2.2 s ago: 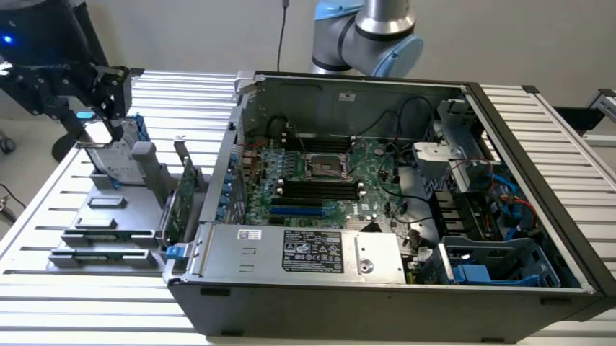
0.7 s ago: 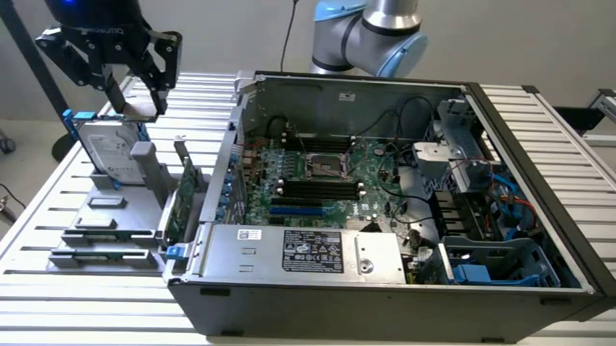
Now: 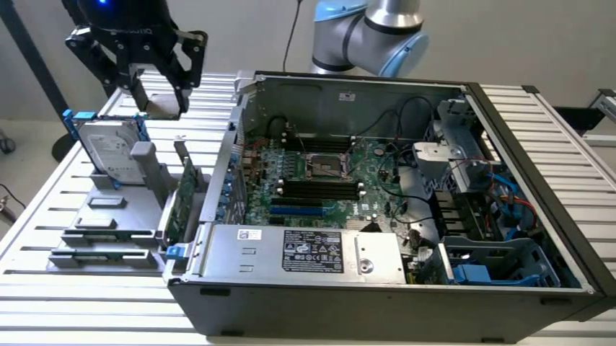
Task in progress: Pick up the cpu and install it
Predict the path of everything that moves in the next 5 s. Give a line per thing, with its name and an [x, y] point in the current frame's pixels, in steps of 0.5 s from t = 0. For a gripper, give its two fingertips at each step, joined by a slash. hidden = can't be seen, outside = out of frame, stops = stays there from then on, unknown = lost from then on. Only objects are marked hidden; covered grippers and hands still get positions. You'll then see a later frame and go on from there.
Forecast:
silver square CPU: [164, 107] [184, 105] [204, 105] [221, 107] [240, 111] [258, 116] [274, 118] [289, 118] [297, 114] [306, 111] [315, 108]
gripper: [186, 108]/[150, 107] [204, 107]/[169, 106] [221, 107]/[186, 106] [239, 109]/[205, 108] [256, 113]/[223, 113] [274, 118]/[241, 118] [290, 121]/[258, 120] [304, 120]/[273, 119] [313, 117]/[284, 116] [321, 113]/[293, 113] [328, 110]/[301, 110]

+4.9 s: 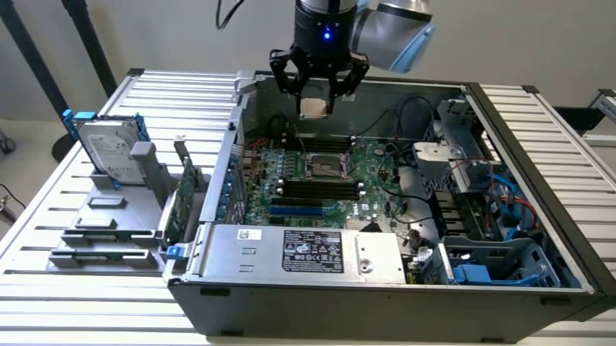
silver square CPU: [313, 109] [317, 107] [320, 108] [323, 111] [325, 115] [326, 119] [327, 123] [327, 127] [327, 130] stops
gripper: [326, 111]/[299, 110] [331, 109]/[304, 109] [333, 110]/[307, 109] [335, 112]/[309, 112] [337, 116]/[311, 116] [339, 121]/[314, 120] [340, 125]/[315, 124] [339, 129]/[315, 128] [339, 134]/[315, 133] stops

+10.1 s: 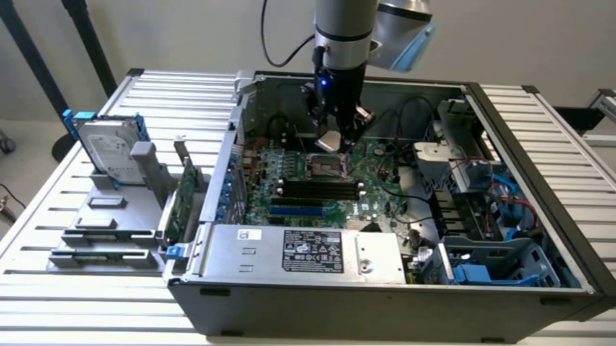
gripper: [342, 148]/[323, 137] [341, 150]/[323, 137] [340, 151]/[324, 138] [339, 152]/[324, 138] [338, 154]/[324, 139] [337, 155]/[325, 139] [335, 156]/[325, 140] [334, 157]/[326, 140] stops

